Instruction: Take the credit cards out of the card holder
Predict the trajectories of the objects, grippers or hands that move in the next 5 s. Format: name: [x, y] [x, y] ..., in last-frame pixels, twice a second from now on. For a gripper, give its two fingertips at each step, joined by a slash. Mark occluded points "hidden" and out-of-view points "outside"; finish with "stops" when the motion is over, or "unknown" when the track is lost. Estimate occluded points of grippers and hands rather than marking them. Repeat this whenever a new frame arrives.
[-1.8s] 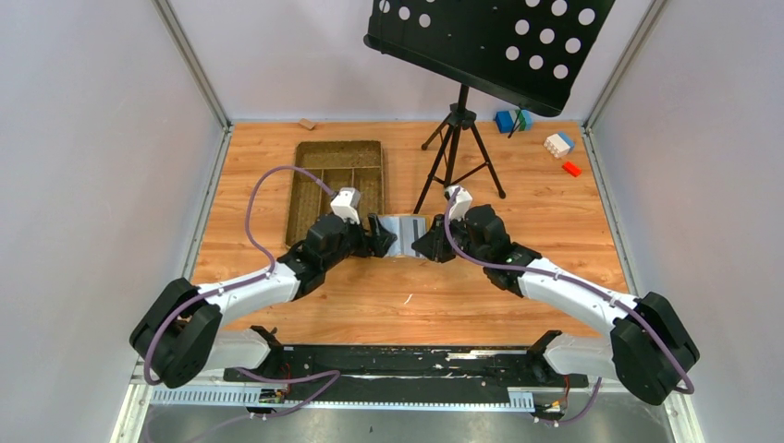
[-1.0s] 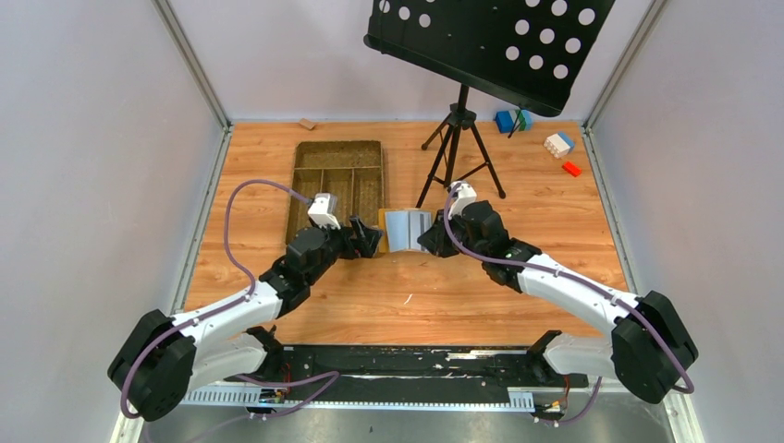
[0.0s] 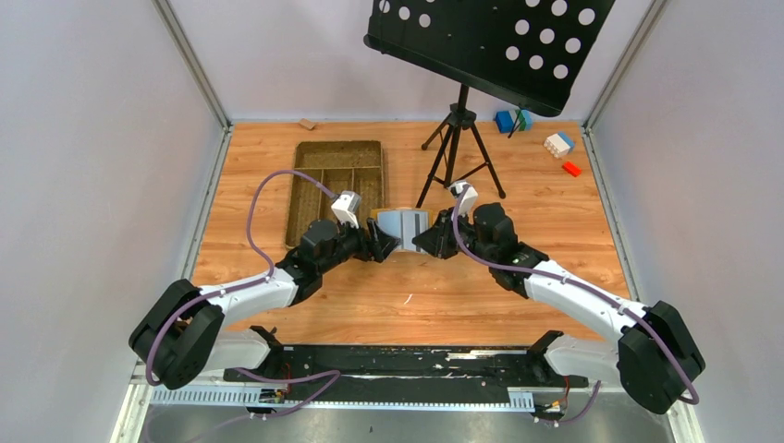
robot's left gripper: [379, 234]/[399, 238] [391, 233]/[392, 234] [396, 236]/[396, 237] [361, 229]/[378, 229] [394, 233]/[402, 238] [399, 232]/[404, 234] [405, 232]/[407, 233] [405, 229]/[405, 229] [397, 227]/[397, 227] [404, 232]/[407, 233] [405, 231]/[405, 231]

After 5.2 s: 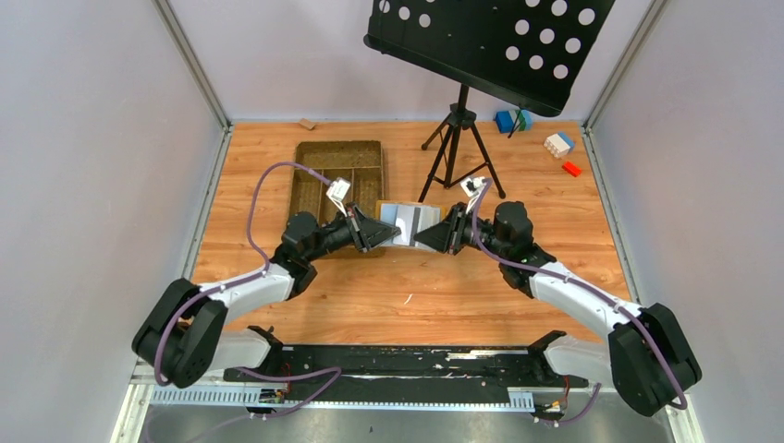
tan card holder with clear sleeves: [408, 225] [415, 224] [429, 226] stops
silver credit card with black stripe: [409, 225] [397, 220] [378, 222] [366, 220] [365, 218] [367, 205] [366, 198] [368, 205] [372, 211] stops
robot's left gripper: [399, 228]/[399, 228] [385, 223]/[385, 223] [372, 226]/[372, 226] [359, 224]/[359, 224] [357, 223]/[357, 223] [363, 209]/[363, 209] [365, 196]/[365, 196] [369, 211]/[369, 211] [373, 211]/[374, 211] [356, 206]/[374, 205] [367, 215]/[394, 220]
robot's right gripper: [415, 236]/[417, 235] [422, 233]/[423, 233] [434, 237]/[436, 237] stops

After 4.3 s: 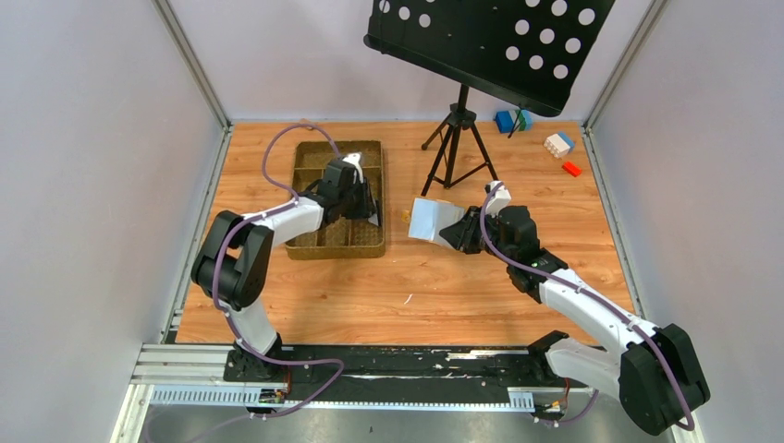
tan card holder with clear sleeves: [437, 223] [436, 223] [434, 224] [432, 225] [431, 225] [429, 226] [427, 227] [426, 228] stops
robot's left gripper: [367, 211]/[377, 210] [347, 201]/[375, 200] [375, 226]/[399, 232] [394, 222]/[406, 228] [394, 226]/[394, 226] [392, 223]/[392, 223] [394, 227]/[399, 229] [393, 226]/[408, 233] [397, 228]/[413, 236] [404, 230]/[406, 231] [399, 228]/[401, 229]
robot's right gripper: [442, 232]/[444, 232] [441, 232]/[444, 232] [430, 230]/[432, 230] [416, 240]/[418, 239] [413, 240]/[423, 234] [420, 234]/[423, 233] [417, 238]/[418, 238] [417, 238]/[417, 238] [419, 235]/[420, 235] stops

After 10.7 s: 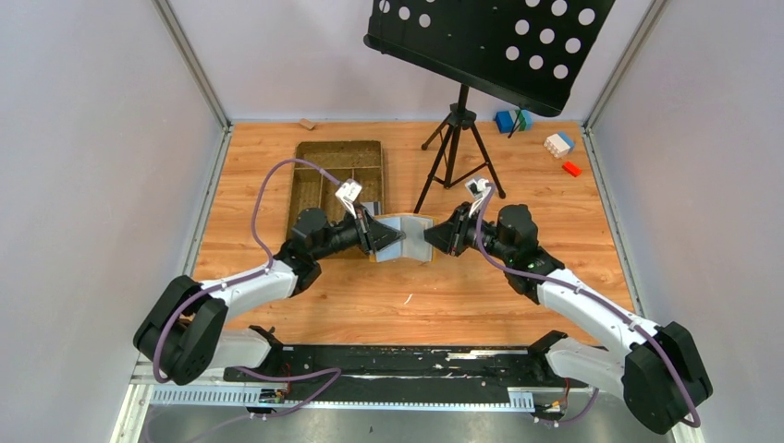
robot's left gripper: [403, 233]/[405, 234] [393, 222]/[407, 230] [397, 232]/[414, 240] [387, 227]/[409, 232] [370, 227]/[396, 231] [356, 230]/[384, 229] [370, 222]/[394, 227] [387, 235]/[406, 239] [398, 232]/[398, 232] stops
robot's right gripper: [420, 234]/[421, 234] [418, 241]/[419, 240] [406, 247]/[408, 246] [413, 242]/[415, 241] [423, 231]/[425, 230] [431, 226]/[432, 226] [431, 230]/[433, 229] [426, 233]/[428, 232] [423, 234]/[425, 234] [418, 237]/[432, 231] [418, 234]/[434, 228]

